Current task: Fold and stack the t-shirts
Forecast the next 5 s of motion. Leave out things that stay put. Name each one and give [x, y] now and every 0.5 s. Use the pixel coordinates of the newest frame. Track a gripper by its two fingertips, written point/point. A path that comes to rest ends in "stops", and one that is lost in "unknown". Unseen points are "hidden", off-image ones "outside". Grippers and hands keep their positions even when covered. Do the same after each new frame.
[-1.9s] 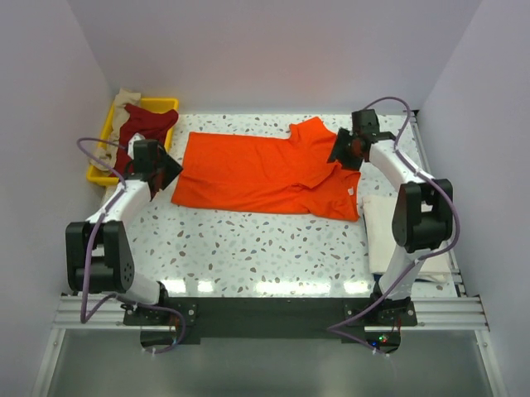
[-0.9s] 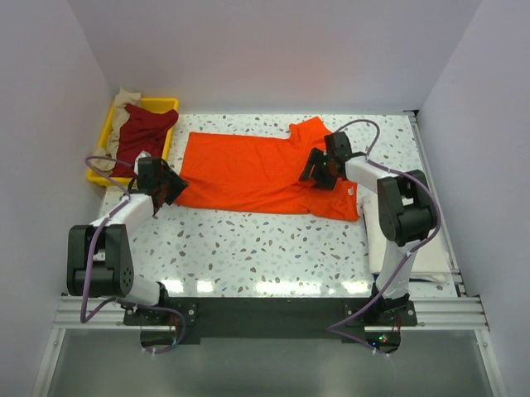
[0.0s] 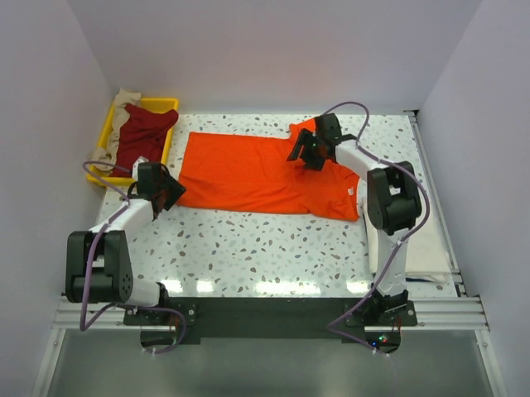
robot's left gripper: [176, 198]/[184, 189] [171, 201]/[177, 193] [172, 207]/[177, 200] [174, 203]/[175, 201] [175, 200]/[175, 200] [175, 200]/[175, 200] [172, 204]/[172, 204] [171, 206]/[171, 206] [171, 205]/[171, 205] [170, 204]/[170, 204] [166, 205]/[166, 205]
robot's right gripper: [289, 159]/[303, 166] [316, 172]/[331, 180] [325, 193]/[341, 202] [335, 202]/[349, 209] [349, 211]/[357, 215] [352, 214]/[353, 215] [363, 205]/[363, 205] [353, 210]/[362, 214] [337, 221]/[350, 230] [347, 215]/[352, 220] [352, 212]/[352, 212]

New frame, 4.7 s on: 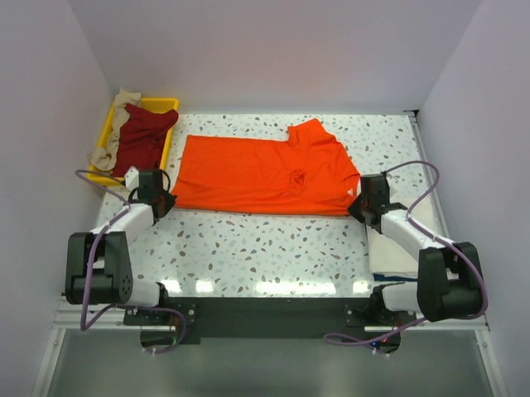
orange t-shirt: [270, 175] [269, 191] [268, 207] [267, 216] stops
robot's left gripper: [169, 202]/[169, 202] [160, 218]/[160, 218] [157, 239]/[157, 239] [143, 225]/[156, 206] [158, 192]/[171, 179] [174, 171]/[184, 163] [179, 167]/[186, 161] [183, 169]/[186, 166] [185, 168]/[185, 168] stops
robot's right gripper: [352, 210]/[352, 210] [351, 219]/[351, 219] [356, 241]/[357, 241] [343, 234]/[356, 243] [331, 181]/[345, 188] [323, 171]/[336, 177] [321, 169]/[333, 175] [320, 168]/[333, 173] [317, 158]/[329, 163] [319, 147]/[329, 150] [312, 151]/[319, 153]

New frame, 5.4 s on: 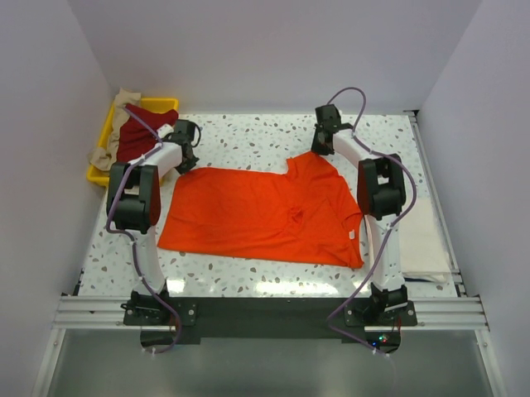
robot's left gripper: [186, 170]/[187, 169] [184, 168]/[184, 167] [183, 162]/[183, 161] [181, 165]/[181, 165] [177, 168]/[177, 168] [175, 182]/[175, 182] [175, 191]/[175, 191] [173, 191]/[173, 191] [173, 202]/[173, 201] [166, 206]/[174, 197] [173, 200]/[180, 193]
robot's right gripper: [318, 152]/[318, 152] [331, 133]/[331, 133] [335, 143]/[335, 143] [341, 151]/[341, 151] [344, 178]/[344, 178] [347, 191]/[347, 191] [347, 205]/[347, 205] [348, 205]/[348, 205] [346, 218]/[346, 218] [341, 220]/[348, 223] [321, 207]/[329, 209]

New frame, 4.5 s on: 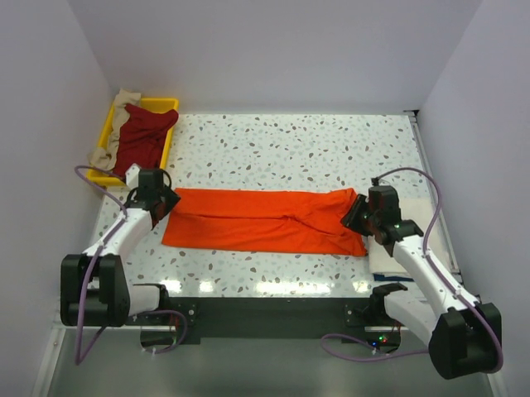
robot's left gripper: [167, 206]/[175, 198] [172, 200]/[180, 192] [175, 212]/[181, 206] [175, 211]/[181, 206] [176, 208]/[181, 203] [176, 205]/[182, 199] [181, 202]/[187, 197] [211, 188]/[217, 184] [230, 185]/[236, 182] [229, 193]/[235, 190] [229, 192]/[235, 189]
robot's right gripper: [342, 220]/[348, 223] [323, 207]/[330, 210] [304, 207]/[316, 208] [300, 212]/[308, 212] [301, 220]/[309, 220] [283, 236]/[291, 236] [289, 219]/[299, 219] [341, 182]/[348, 185] [346, 195]/[351, 197] [349, 202]/[349, 202] [356, 204]/[356, 204]

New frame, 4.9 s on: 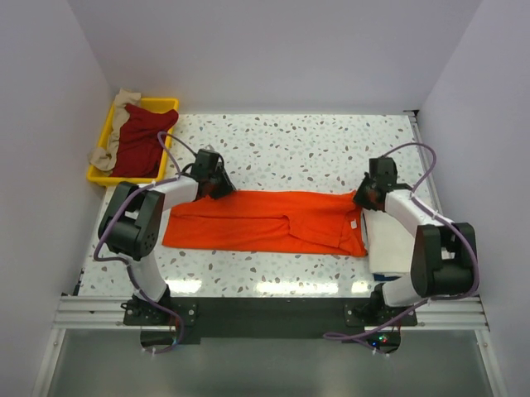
orange t-shirt: [267, 221] [267, 221] [267, 221] [267, 221] [263, 216] [263, 214] [265, 214] [265, 213] [267, 213] [274, 206] [280, 200]
robot's left gripper: [229, 192]/[235, 189] [229, 190]/[235, 187] [224, 175]/[231, 172] [220, 219]/[225, 218] [226, 224]/[231, 223] [243, 237]/[248, 235] [274, 229]/[281, 228] [259, 229]/[266, 230] [260, 259]/[266, 261] [289, 253]/[295, 253] [301, 245]/[308, 246]
robot's right gripper: [356, 201]/[356, 201] [350, 205]/[359, 210] [349, 184]/[360, 190] [320, 217]/[331, 221] [312, 203]/[324, 207] [287, 158]/[297, 160] [272, 147]/[284, 149] [286, 154]/[297, 157] [295, 171]/[301, 172] [293, 151]/[300, 153] [292, 145]/[304, 146]

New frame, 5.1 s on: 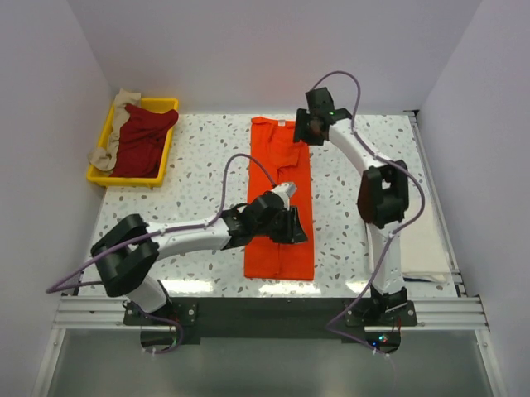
orange t-shirt: [280, 200] [280, 200] [280, 200] [280, 200] [280, 200] [279, 203] [280, 207] [278, 192] [278, 182] [278, 177] [279, 176]
robot's left gripper: [299, 237]/[306, 238] [256, 251]/[265, 252] [236, 268]/[246, 268] [240, 271]/[249, 271] [246, 274]/[249, 274] [246, 278]/[246, 278] [247, 279]/[247, 279] [254, 227]/[254, 227] [254, 194]/[254, 194] [253, 180]/[253, 180] [252, 176]/[252, 176]
robot's right gripper: [295, 141]/[308, 142] [307, 211]/[319, 214] [312, 258]/[322, 261] [308, 268]/[317, 271] [305, 274]/[311, 277] [309, 279]/[309, 279] [313, 282]/[313, 282] [298, 226]/[298, 226] [297, 191]/[298, 191] [299, 174]/[299, 175] [305, 175]/[305, 175]

